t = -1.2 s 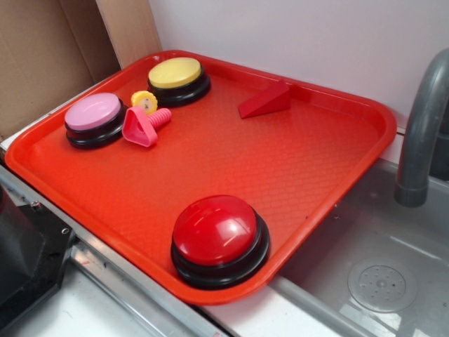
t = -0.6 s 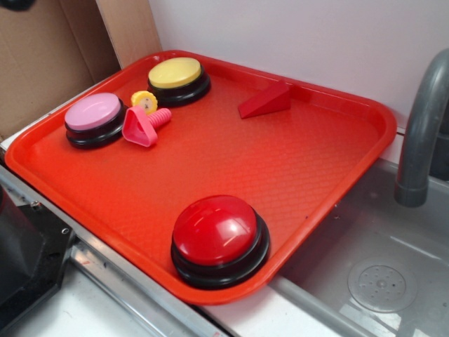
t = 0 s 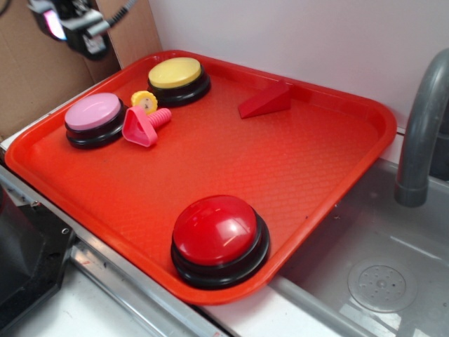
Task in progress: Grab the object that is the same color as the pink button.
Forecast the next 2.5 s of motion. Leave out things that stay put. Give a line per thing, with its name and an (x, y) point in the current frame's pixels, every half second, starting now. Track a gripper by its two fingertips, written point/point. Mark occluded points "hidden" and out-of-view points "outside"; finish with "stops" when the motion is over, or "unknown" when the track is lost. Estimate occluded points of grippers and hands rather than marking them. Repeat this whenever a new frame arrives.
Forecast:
pink toy bolt: (145, 125) (145, 125) (145, 125) (147, 128) (139, 131) (131, 133)
small yellow gear toy: (144, 103) (144, 103) hidden hidden hidden (163, 100)
robot's right gripper: (64, 40)/(94, 54) (119, 80)/(146, 98) (145, 111)/(171, 132) (158, 121)/(183, 142) (158, 130)/(174, 141) (140, 108)/(155, 118)

